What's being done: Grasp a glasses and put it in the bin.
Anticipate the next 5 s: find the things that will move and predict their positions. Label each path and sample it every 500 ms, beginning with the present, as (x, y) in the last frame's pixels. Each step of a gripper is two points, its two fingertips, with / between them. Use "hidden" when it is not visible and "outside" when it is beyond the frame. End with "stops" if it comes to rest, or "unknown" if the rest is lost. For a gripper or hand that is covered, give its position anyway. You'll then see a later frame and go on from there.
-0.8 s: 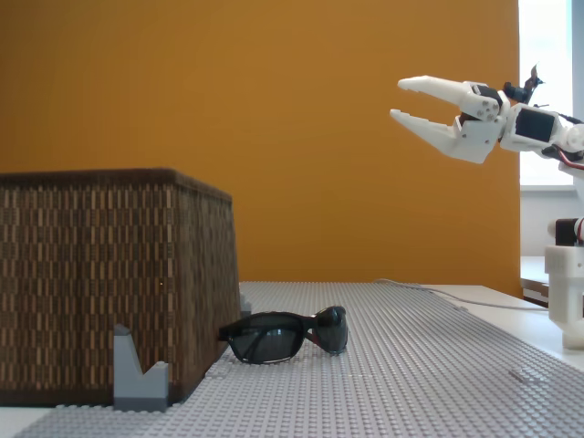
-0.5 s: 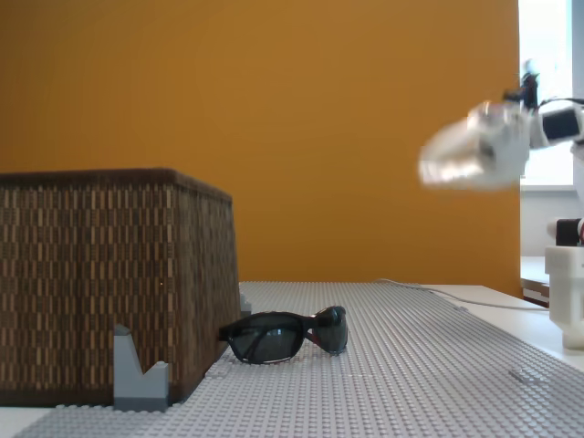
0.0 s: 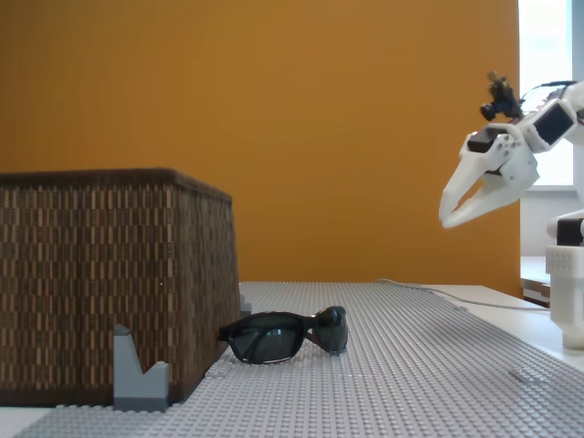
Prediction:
black sunglasses: (285, 335) (285, 335) (285, 335) (285, 335) (281, 336) (291, 195) (259, 124) (203, 143) hidden hidden hidden
gripper: (443, 223)/(443, 223) (413, 269)/(399, 260) (381, 310)/(362, 298) (351, 317)/(331, 302) (338, 338)/(320, 327) (322, 246)/(322, 246) (300, 125)/(300, 125) (229, 153)/(219, 122) (275, 165)/(262, 136) (375, 233)/(359, 205) (398, 242)/(386, 217)

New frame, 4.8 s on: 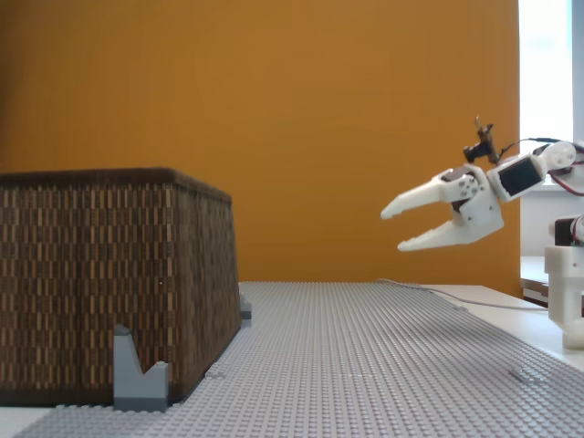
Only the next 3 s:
gripper: (395, 246)/(381, 219) (403, 244)/(390, 219) (405, 245)/(394, 223) (407, 244)/(402, 234) (409, 246)/(409, 245) (408, 245)/(408, 245) (411, 250)/(411, 250)

